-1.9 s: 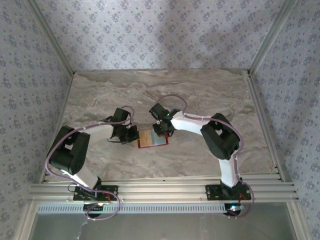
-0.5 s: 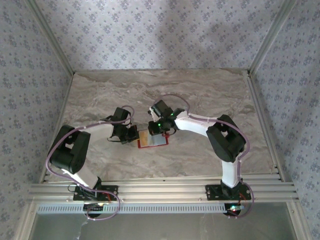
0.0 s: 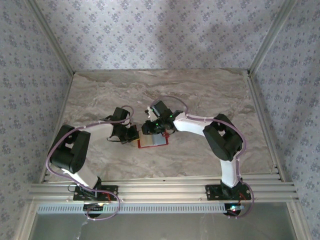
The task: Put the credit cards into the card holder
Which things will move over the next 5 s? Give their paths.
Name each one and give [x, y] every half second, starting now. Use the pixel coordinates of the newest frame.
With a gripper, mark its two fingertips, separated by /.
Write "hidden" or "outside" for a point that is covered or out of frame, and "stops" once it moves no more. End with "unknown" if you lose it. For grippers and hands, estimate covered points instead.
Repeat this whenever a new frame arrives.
gold credit card: hidden hidden [170, 119] [169, 119] [169, 119] [168, 119] [166, 119] [166, 116] [172, 112] [165, 119] [156, 128]
robot's right gripper: [143, 132]/[146, 132] [144, 132]/[148, 132] [160, 114]/[167, 113] [164, 117]/[171, 116] [163, 120]/[170, 119] [164, 118]/[169, 118] [165, 117]/[167, 118] [167, 115]/[167, 115] [172, 110]/[173, 110] [168, 117]/[169, 117] [158, 127]/[159, 127]

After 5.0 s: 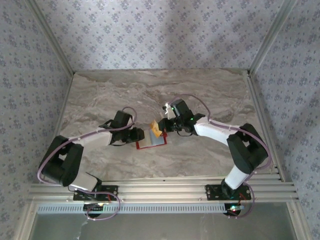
gold credit card: [156, 128] [154, 134] [153, 136] [151, 136] [148, 136] [146, 137] stops
robot's right gripper: [158, 127]/[159, 127] [157, 132]/[157, 132] [156, 134]/[156, 134] [154, 135]/[154, 135] [151, 134]/[151, 134] [148, 137]/[148, 137] [146, 138]/[147, 138] [145, 138]/[149, 138] [148, 138]/[154, 138] [152, 125]/[156, 124] [155, 131]/[160, 129]

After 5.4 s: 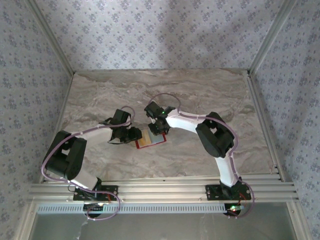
robot's left gripper: [136, 139]/[141, 137] [136, 139]/[141, 137] [136, 139]/[141, 137] [136, 139]/[141, 137] [136, 139]/[141, 137] [136, 139]/[141, 137] [136, 139]/[141, 137] [136, 139]/[141, 137] [137, 139]/[141, 137] [137, 138]/[141, 137] [128, 139]/[134, 134]
robot's right gripper: [155, 131]/[159, 129] [156, 131]/[156, 131] [154, 135]/[155, 135] [150, 138]/[156, 138] [150, 142]/[157, 142] [145, 139]/[153, 141] [145, 141]/[152, 144] [143, 143]/[151, 146] [148, 142]/[156, 145] [143, 133]/[150, 136] [135, 134]/[143, 136]

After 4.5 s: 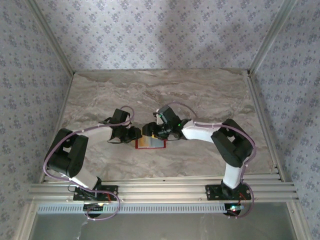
robot's left gripper: [137, 138]/[141, 137] [128, 139]/[134, 134] [122, 137]/[128, 131] [122, 133]/[128, 127] [125, 130]/[130, 125] [125, 130]/[131, 125] [128, 132]/[133, 128] [130, 134]/[136, 130] stops
robot's right gripper: [142, 133]/[150, 136] [135, 134]/[143, 136] [131, 136]/[139, 138] [138, 126]/[146, 127] [160, 114]/[167, 114] [161, 116]/[167, 115] [160, 119]/[165, 119] [160, 118]/[164, 118] [161, 117]/[164, 117] stops

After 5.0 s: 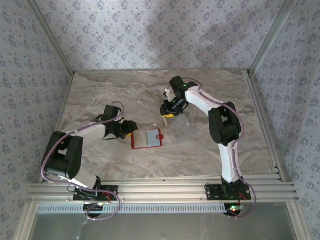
robot's left gripper: [132, 133]/[137, 129] [132, 133]/[137, 129] [132, 133]/[137, 130] [132, 133]/[138, 129] [132, 133]/[138, 129] [132, 132]/[137, 129] [132, 132]/[137, 128] [134, 129]/[138, 126] [149, 117]/[151, 116] [158, 118]/[159, 117] [160, 119]/[162, 117]

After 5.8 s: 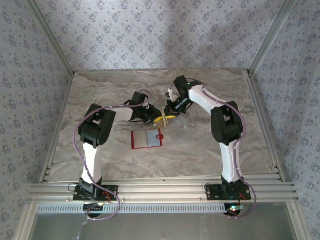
gold credit card: [166, 118] [168, 115] [171, 112] [174, 109] [154, 130] [151, 132] [150, 134] [150, 136] [155, 135] [164, 132] [174, 130]
gold credit card: [164, 119] [164, 119] [164, 119] [164, 119] [164, 119] [165, 119] [169, 117] [170, 117] stops
clear acrylic card stand: [174, 127] [174, 127] [174, 127] [174, 127] [174, 127] [175, 126] [179, 125] [181, 125] [182, 124] stops
robot's left gripper: [161, 118]/[162, 117] [161, 119]/[162, 117] [157, 113]/[160, 111] [134, 124]/[142, 121] [129, 136]/[138, 133] [131, 137]/[138, 136] stops
robot's right gripper: [165, 117]/[166, 117] [170, 115]/[170, 115] [173, 112]/[174, 112] [174, 109]/[175, 109] [157, 130]/[157, 130] [155, 132]/[155, 132] [153, 133]/[154, 133] [153, 136]/[153, 136] [156, 137]/[156, 137] [169, 131]/[169, 131] [176, 130]/[177, 130]

